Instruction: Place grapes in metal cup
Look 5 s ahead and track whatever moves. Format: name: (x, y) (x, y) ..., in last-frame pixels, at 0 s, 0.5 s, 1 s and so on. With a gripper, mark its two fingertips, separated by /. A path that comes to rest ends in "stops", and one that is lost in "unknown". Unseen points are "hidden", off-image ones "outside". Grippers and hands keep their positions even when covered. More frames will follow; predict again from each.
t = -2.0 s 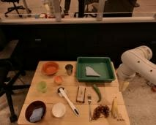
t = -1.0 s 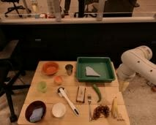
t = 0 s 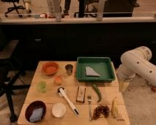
robot's right gripper: (121, 91)/(116, 73) (119, 98)/(115, 79) (117, 104)/(113, 85) (115, 107)/(112, 88) (113, 109)/(110, 90) (113, 109)/(110, 91) (113, 115)/(111, 96) (110, 117)/(108, 98) (107, 119)/(105, 100) (106, 117)/(105, 104) (108, 112)/(108, 109)

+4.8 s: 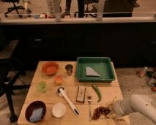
bunch of dark red grapes: (101, 112) (104, 114) (105, 111) (107, 108) (107, 105) (108, 108) (105, 105) (97, 93) (89, 81) (85, 78) (81, 74)
robot's right gripper: (107, 114)/(106, 107) (111, 111)/(111, 110) (113, 109)/(113, 108) (112, 105)/(112, 103) (111, 101)/(111, 99) (113, 106)/(112, 105) (111, 105)/(111, 103) (101, 88)/(101, 86) (89, 74)/(88, 73) (88, 74)/(88, 72) (84, 69)/(83, 68)

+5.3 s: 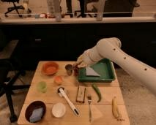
bunch of dark red grapes: (76, 69) (71, 66) (66, 63) (63, 61) (63, 62) (65, 63) (66, 62) (68, 63) (69, 64) stops
robot's right gripper: (79, 64)/(78, 63) (74, 61)/(74, 60) (69, 58)/(68, 57) (64, 55)/(64, 54) (65, 57)/(65, 56) (67, 57)/(67, 56) (68, 56)/(68, 55) (70, 57)/(69, 56) (71, 57)/(71, 56) (71, 58)/(70, 57) (71, 59)/(70, 56)

